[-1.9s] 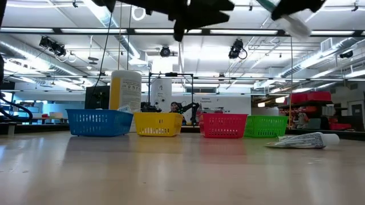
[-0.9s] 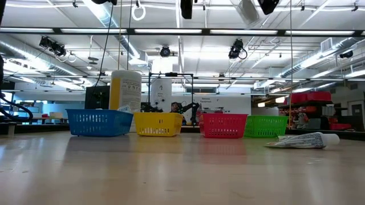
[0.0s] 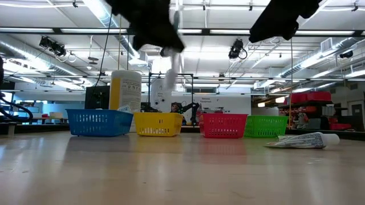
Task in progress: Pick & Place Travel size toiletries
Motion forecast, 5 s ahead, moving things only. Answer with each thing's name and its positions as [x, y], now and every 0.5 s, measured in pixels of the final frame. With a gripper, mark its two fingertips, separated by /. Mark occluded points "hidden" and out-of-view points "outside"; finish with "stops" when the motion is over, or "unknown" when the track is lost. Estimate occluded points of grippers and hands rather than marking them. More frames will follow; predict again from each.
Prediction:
plastic-wrapped toothbrush: [174, 51] [124, 81] [123, 96] [120, 109] [118, 113] stops
white toothpaste tube: [304, 141] [304, 141] [304, 141] [304, 141] [304, 141] [304, 141] [304, 141] [303, 141] [297, 137] [264, 107] [218, 51]
robot's left gripper: [185, 50]/[186, 49] [132, 85]/[133, 85] [125, 105]/[127, 104] [122, 105]/[126, 104] [122, 100]/[129, 99] [162, 58]/[163, 52] [176, 43]/[178, 34] [177, 56]/[179, 48] [180, 52]/[184, 42] [178, 54]/[185, 41] [184, 47]/[192, 34]
robot's right gripper: [251, 35]/[251, 40] [250, 35]/[249, 40] [249, 34]/[249, 40] [253, 34]/[251, 41] [266, 57]/[262, 62] [306, 85]/[299, 89] [341, 137]/[327, 136] [342, 146]/[324, 145] [329, 143]/[322, 142] [278, 113]/[275, 112] [232, 61]/[231, 59]

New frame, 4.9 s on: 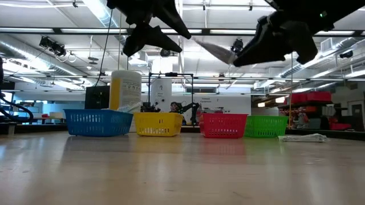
white toothpaste tube: [218, 52] [217, 48] [215, 43] [212, 40] [206, 44] [189, 65] hidden hidden hidden hidden hidden
small clear toiletry packet: [303, 138] [303, 138] [303, 138] [303, 138] [303, 138] [303, 138] [303, 138] [303, 138] [303, 138] [302, 137] [255, 102]
robot's left gripper: [181, 51]/[189, 38] [186, 45]/[195, 32] [193, 38]/[201, 25] [194, 38]/[200, 27] [196, 34]/[197, 32] [187, 48]/[188, 48] [158, 82]/[158, 82] [162, 101]/[164, 102] [169, 92]/[175, 94] [182, 74]/[188, 74] [167, 50]/[172, 48]
robot's right gripper: [234, 65]/[234, 63] [230, 59]/[229, 57] [230, 59]/[229, 57] [225, 51]/[225, 49] [225, 52]/[224, 50] [229, 74]/[229, 73] [236, 90]/[236, 89] [264, 112]/[260, 111] [300, 131]/[297, 127] [311, 147]/[307, 143] [298, 145]/[298, 144]

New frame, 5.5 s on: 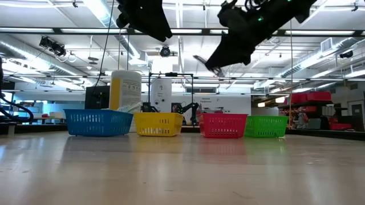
small clear toiletry packet: [209, 66] [220, 107] hidden hidden hidden hidden hidden hidden hidden hidden hidden
robot's left gripper: [165, 40]/[171, 37] [166, 38]/[172, 35] [162, 27]/[167, 24] [122, 18]/[123, 14] [101, 12]/[93, 3] [89, 16]/[81, 9] [92, 35]/[85, 30] [92, 39]/[85, 33] stops
robot's right gripper: [207, 67]/[208, 68] [219, 107]/[221, 107] [215, 82]/[219, 84] outside outside outside [353, 11]/[353, 11] [322, 30]/[322, 30] stops

